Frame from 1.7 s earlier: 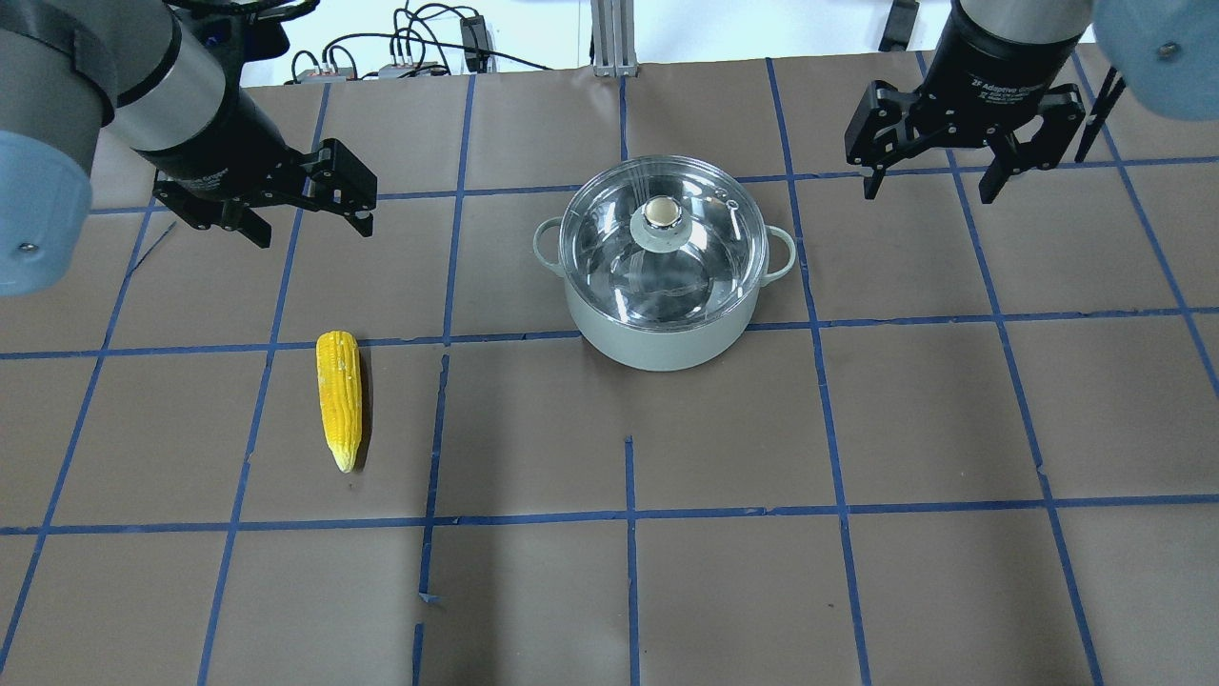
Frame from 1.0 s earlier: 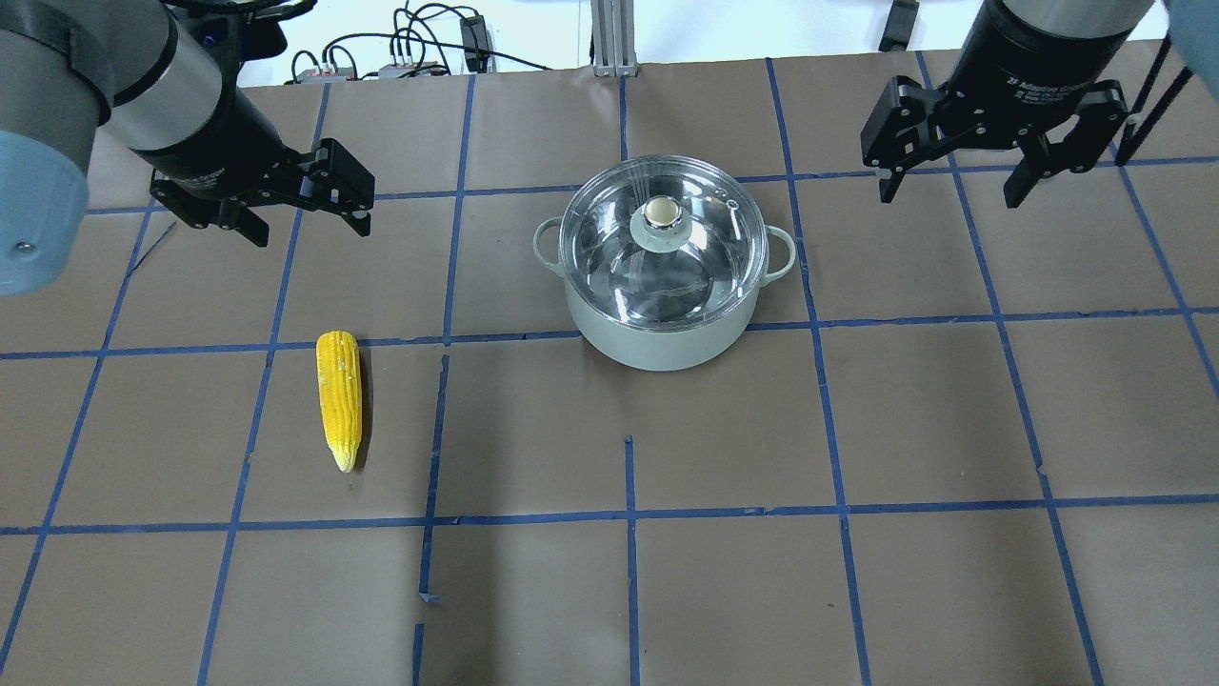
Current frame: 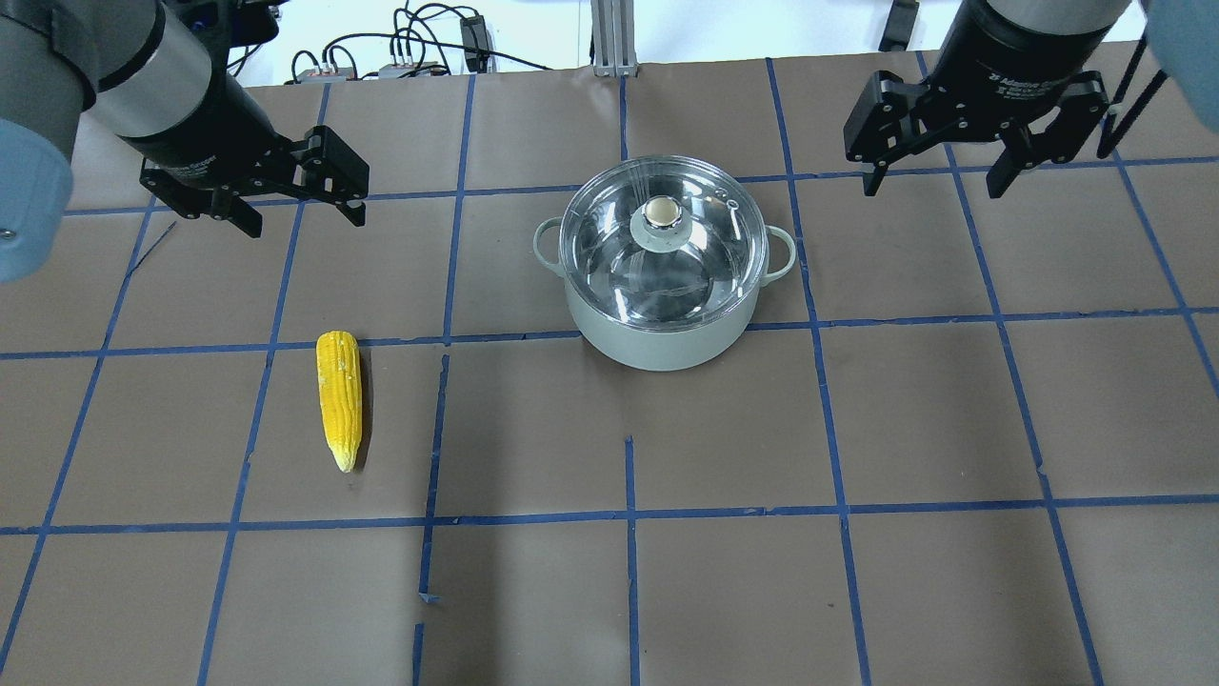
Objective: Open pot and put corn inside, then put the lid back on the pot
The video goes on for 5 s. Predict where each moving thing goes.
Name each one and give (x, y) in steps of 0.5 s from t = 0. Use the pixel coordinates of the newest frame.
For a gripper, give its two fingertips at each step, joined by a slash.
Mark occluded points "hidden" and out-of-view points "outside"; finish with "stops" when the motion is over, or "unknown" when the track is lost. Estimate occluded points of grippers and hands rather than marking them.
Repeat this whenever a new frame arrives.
yellow corn cob: (339, 398) (339, 398) (339, 398) (339, 398) (339, 398) (339, 398) (339, 398) (339, 398) (344, 401) (325, 383) (298, 359)
robot's left gripper: (263, 228)/(358, 217) (266, 228)/(360, 215) (272, 235)/(366, 223) (270, 256)/(359, 245) (271, 335)/(347, 321) (267, 361)/(335, 341) (293, 362)/(356, 338) (302, 366)/(363, 342) (323, 372)/(362, 356) (320, 348)/(338, 340) (266, 319)/(287, 311)
robot's right gripper: (868, 188)/(980, 190) (750, 180)/(844, 170) (692, 165)/(771, 156) (649, 178)/(725, 173) (634, 192)/(711, 186) (636, 192)/(713, 187) (638, 208)/(714, 203) (638, 211)/(712, 206) (648, 216)/(700, 213) (650, 216)/(696, 213) (646, 214)/(687, 212)

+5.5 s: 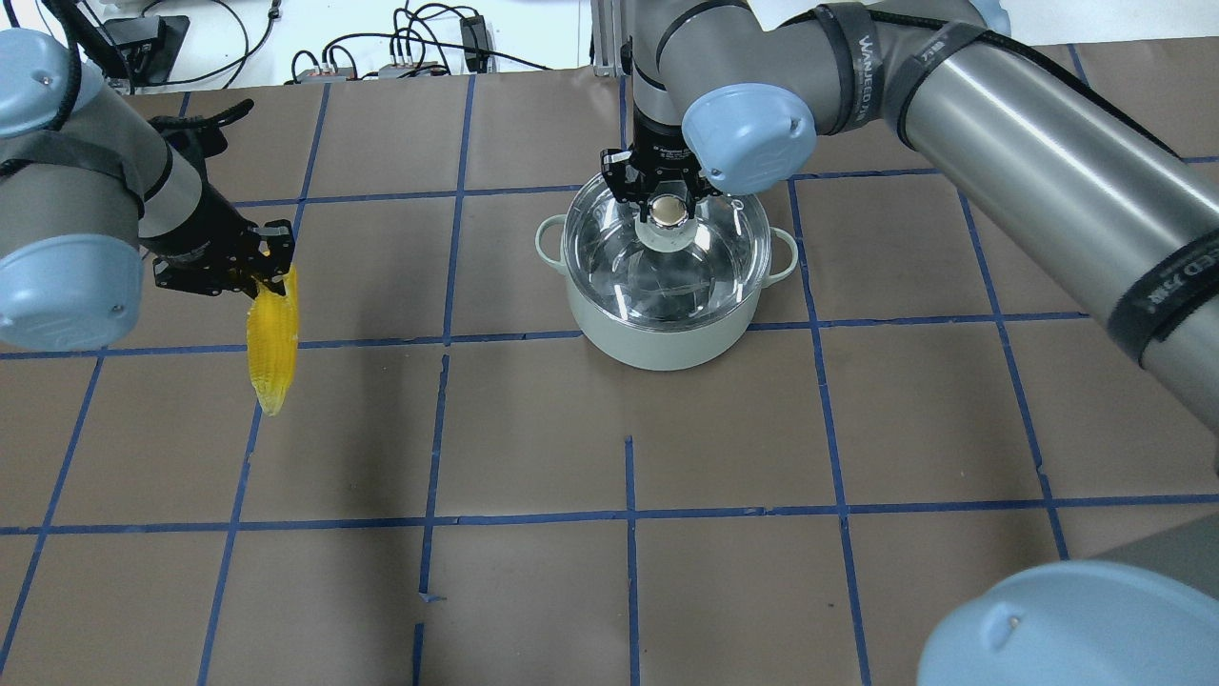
yellow corn cob: (272, 337) (282, 317) (363, 287) (488, 253) (588, 220) (637, 219) (651, 248) (663, 246) stops
glass pot lid with knob: (667, 240) (674, 210) (725, 186) (804, 166) (870, 182) (906, 239) (914, 261) (899, 263) (804, 267) (724, 269) (709, 262)
robot's left gripper: (262, 295)/(278, 290) (260, 270)/(276, 264) (326, 250)/(340, 243) (449, 225)/(460, 216) (549, 189)/(557, 178) (589, 186)/(600, 167) (566, 207)/(608, 148) (410, 177)/(484, 142) (269, 163)/(351, 153) (259, 242)/(344, 239) (253, 227)/(339, 227)
robot's right gripper: (646, 215)/(686, 212) (647, 189)/(689, 187) (693, 127)/(740, 123) (798, 102)/(850, 97) (837, 134)/(893, 129) (879, 200)/(936, 197) (888, 220)/(945, 217) (882, 223)/(939, 220) (783, 227)/(833, 225) (691, 252)/(735, 250) (675, 234)/(717, 232)

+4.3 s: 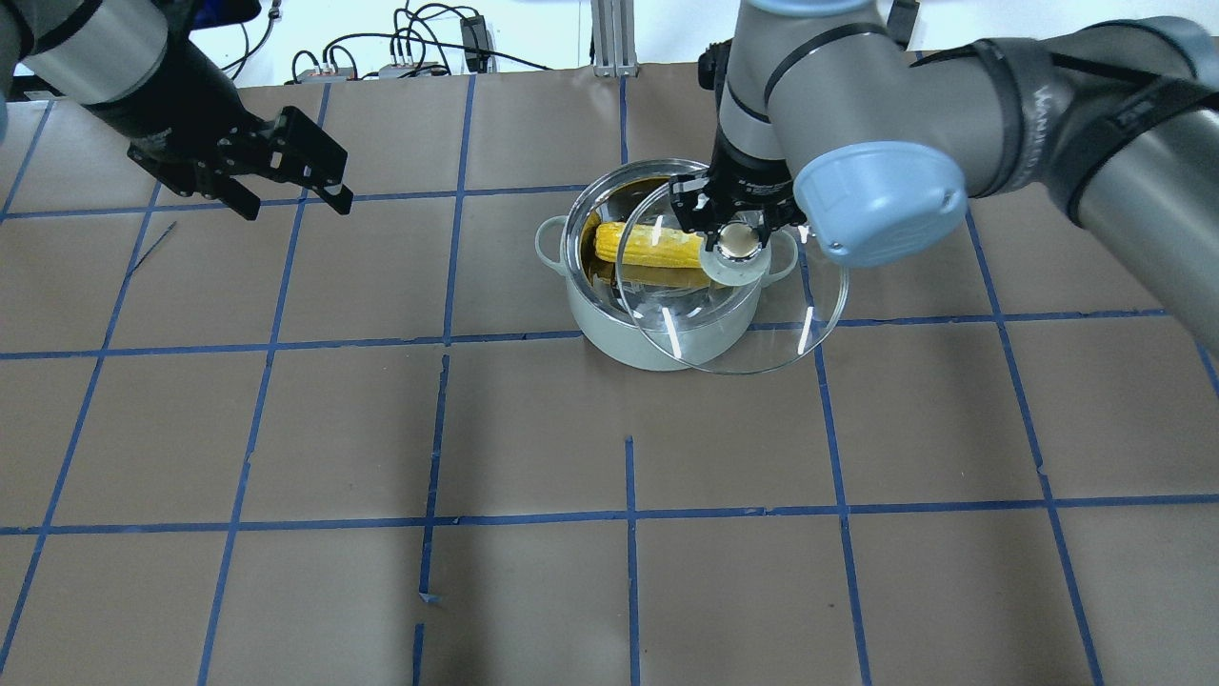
glass pot lid with knob: (731, 272) (716, 266) (701, 259) (687, 253) (679, 253) (675, 251) (672, 247) stops
robot's left gripper: (260, 209)/(345, 202) (256, 238)/(341, 237) (252, 223)/(338, 223) (241, 224)/(330, 225) (230, 227)/(323, 224) (227, 235)/(323, 223) (224, 238)/(321, 219) (276, 239)/(372, 220) (308, 241)/(401, 230) (303, 231)/(397, 223) (303, 230)/(397, 222)
robot's right gripper: (714, 241)/(760, 239) (681, 246)/(724, 245) (670, 226)/(713, 224) (666, 225)/(708, 223) (655, 226)/(697, 223) (651, 227)/(692, 224) (649, 220)/(690, 217) (648, 217)/(689, 215) (643, 218)/(684, 216) (625, 211)/(692, 206) (624, 212)/(700, 206)

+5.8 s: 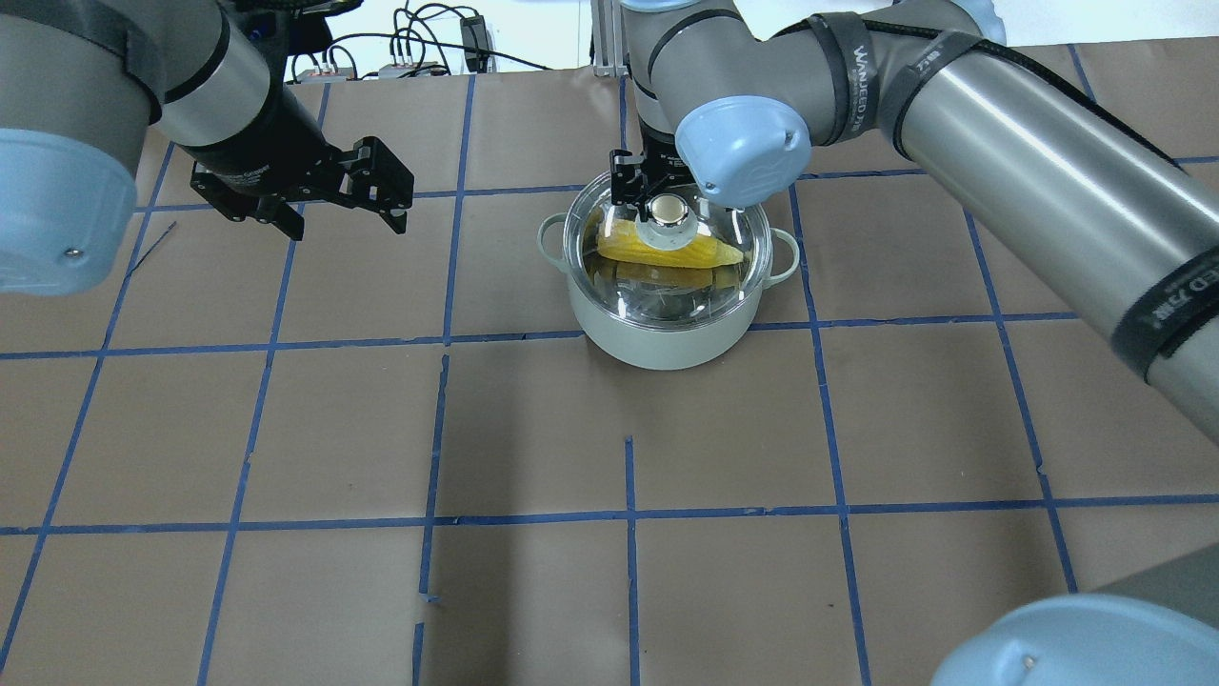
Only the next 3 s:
robot's right gripper: (648, 215)/(724, 205) (643, 196)/(720, 187) (675, 99)/(761, 89) (842, 116)/(944, 110) (876, 219)/(983, 215) (887, 239)/(996, 235) (891, 236)/(1003, 233)

